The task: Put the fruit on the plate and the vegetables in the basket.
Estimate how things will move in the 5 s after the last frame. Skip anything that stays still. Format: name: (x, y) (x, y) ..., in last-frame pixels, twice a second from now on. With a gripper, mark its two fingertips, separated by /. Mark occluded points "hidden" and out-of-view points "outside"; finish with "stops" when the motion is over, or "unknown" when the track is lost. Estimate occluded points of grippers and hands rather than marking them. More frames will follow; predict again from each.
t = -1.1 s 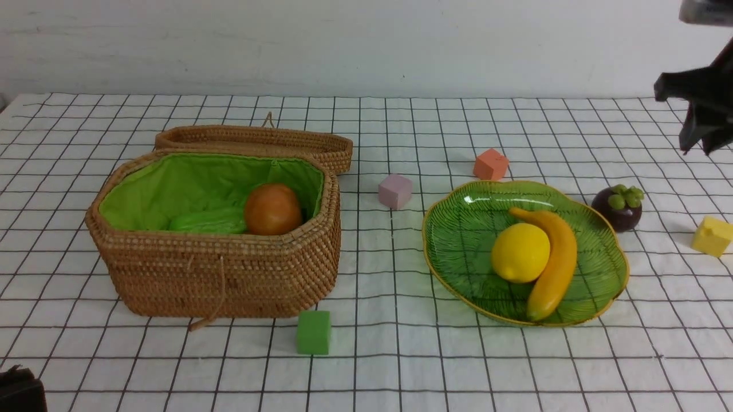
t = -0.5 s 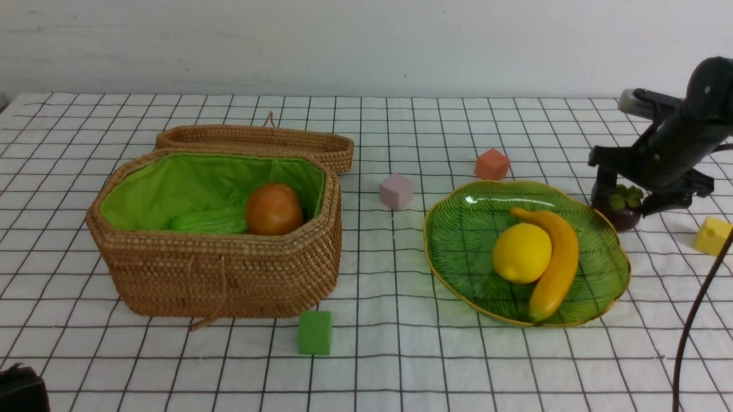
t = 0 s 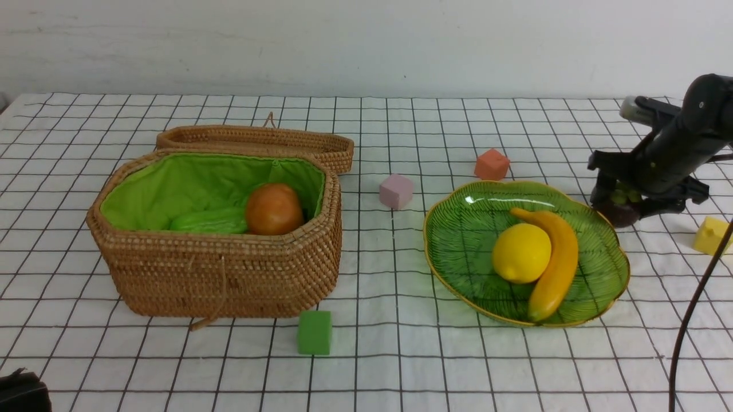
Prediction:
dark purple mangosteen: (617, 206) (628, 189) (531, 183) (480, 225) (470, 245) stops
robot's left gripper: (38, 393)/(43, 399) (38, 395)/(43, 401) outside outside outside outside outside outside outside outside outside
robot's right gripper: (593, 202)/(636, 214) (602, 182)/(647, 191) (477, 194)/(519, 195) (465, 206)/(515, 202) (588, 159)/(610, 158) outside outside outside outside stops

